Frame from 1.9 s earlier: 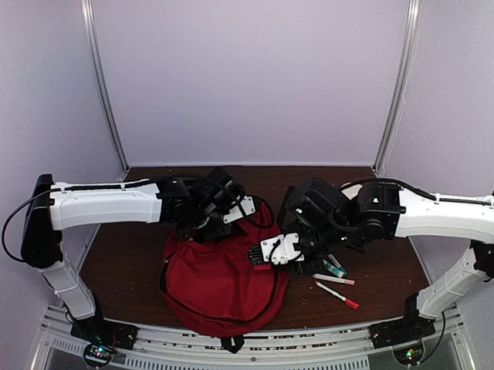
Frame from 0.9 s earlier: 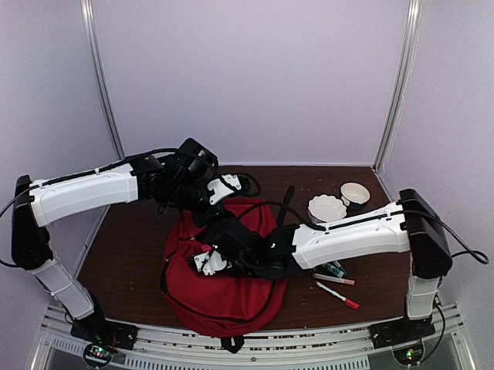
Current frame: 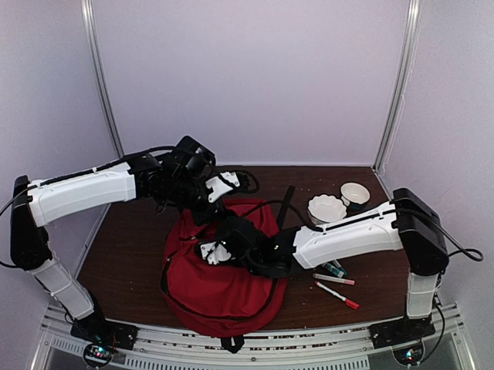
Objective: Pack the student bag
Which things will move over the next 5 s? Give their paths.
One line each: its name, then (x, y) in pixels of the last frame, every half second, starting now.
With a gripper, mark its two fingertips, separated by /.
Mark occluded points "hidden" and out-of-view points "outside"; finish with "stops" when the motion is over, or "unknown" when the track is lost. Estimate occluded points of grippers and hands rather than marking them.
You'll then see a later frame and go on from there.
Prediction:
white marker with teal cap: (334, 261) (334, 261) (334, 261) (334, 261) (335, 261) (337, 261) (338, 257) (321, 233) (261, 232) hidden hidden
robot's right gripper: (233, 240)/(231, 223) (253, 243)/(254, 221) (337, 258)/(340, 244) (338, 261)/(341, 253) (329, 257)/(333, 251) (335, 261)/(338, 257) (336, 261)/(338, 259) (325, 226)/(326, 225) (265, 221)/(265, 218) (221, 247)/(220, 243) (217, 236)/(216, 233)

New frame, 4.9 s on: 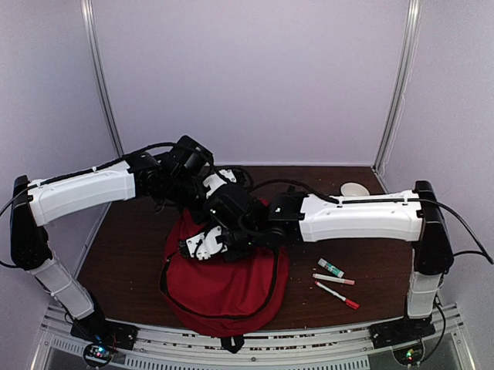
green and white glue stick: (331, 268) (331, 268) (331, 268) (331, 268) (331, 268) (331, 268) (331, 268) (329, 260) (302, 243) hidden hidden
robot's right gripper: (215, 237)/(214, 234) (224, 234)/(224, 231) (223, 229)/(220, 217) (230, 235)/(229, 218) (292, 265)/(291, 249) (335, 273)/(337, 263) (331, 271)/(334, 263) (331, 268)/(333, 264) (313, 235)/(314, 230) (247, 237)/(246, 230) (217, 238)/(216, 231)

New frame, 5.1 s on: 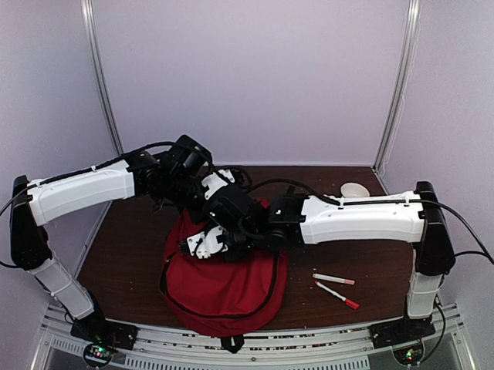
white marker with pale pink cap: (333, 279) (333, 279) (333, 279) (333, 279) (333, 279) (333, 279) (333, 279) (333, 279) (330, 276) (313, 238) hidden
robot's right gripper: (217, 238)/(215, 231) (223, 237)/(221, 231) (222, 230)/(218, 216) (224, 239)/(220, 223) (260, 268)/(256, 254) (331, 275)/(331, 264) (341, 285)/(341, 276) (336, 281)/(337, 277) (329, 278)/(330, 275) (319, 250)/(319, 247) (256, 236)/(256, 232)

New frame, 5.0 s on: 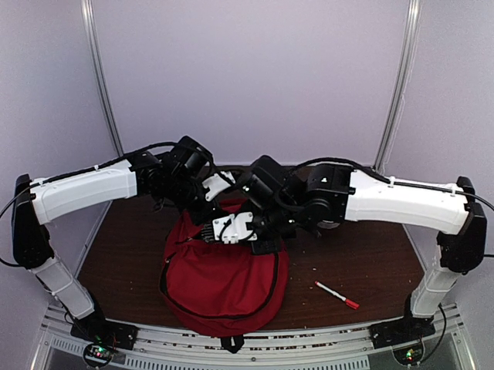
white marker with red cap: (337, 294) (337, 294) (337, 294) (337, 294) (337, 294) (337, 294) (337, 294) (337, 294) (337, 294) (337, 290) (335, 279)
robot's right gripper: (239, 239)/(239, 236) (215, 243)/(213, 240) (221, 235)/(220, 232) (221, 228)/(219, 221) (222, 231)/(219, 218) (226, 235)/(223, 221) (254, 257)/(251, 243) (328, 282)/(326, 271) (340, 297)/(339, 287) (340, 298)/(339, 289) (337, 282)/(337, 278)

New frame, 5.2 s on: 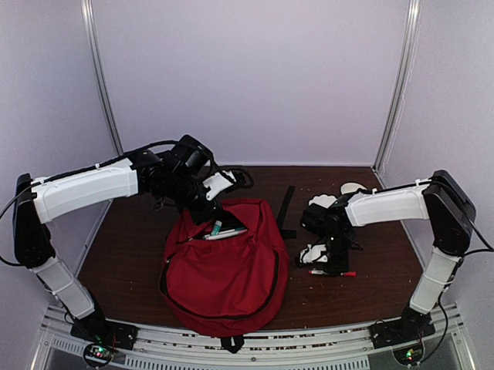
white marker with red cap: (333, 273) (332, 272) (331, 267) (313, 248) (282, 231) hidden hidden hidden hidden hidden hidden
robot's right gripper: (334, 275)/(334, 269) (332, 276)/(332, 269) (330, 274)/(331, 271) (317, 246)/(318, 243) (261, 239)/(260, 236) (214, 249)/(213, 245) (211, 243)/(210, 240) (217, 229)/(216, 226) (220, 223)/(217, 214) (225, 225)/(222, 215) (228, 229)/(225, 218)

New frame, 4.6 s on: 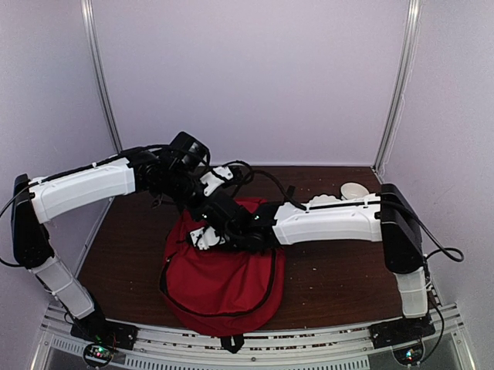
robot's left gripper: (222, 212)/(222, 212) (224, 214)/(224, 214) (231, 235)/(231, 235) (196, 202)/(210, 215) (152, 245)/(168, 239) (170, 244)/(179, 232) (172, 251)/(178, 238) (181, 246)/(185, 239) (196, 221)/(196, 221) (203, 221)/(203, 221) (198, 217)/(198, 217)
robot's right gripper: (226, 226)/(223, 216) (229, 233)/(226, 223) (258, 269)/(253, 257) (278, 254)/(276, 242) (253, 243)/(253, 232) (251, 246)/(251, 235) (250, 247)/(250, 235) (250, 247)/(250, 235) (250, 245)/(250, 235) (219, 230)/(224, 226) (195, 229)/(201, 226)

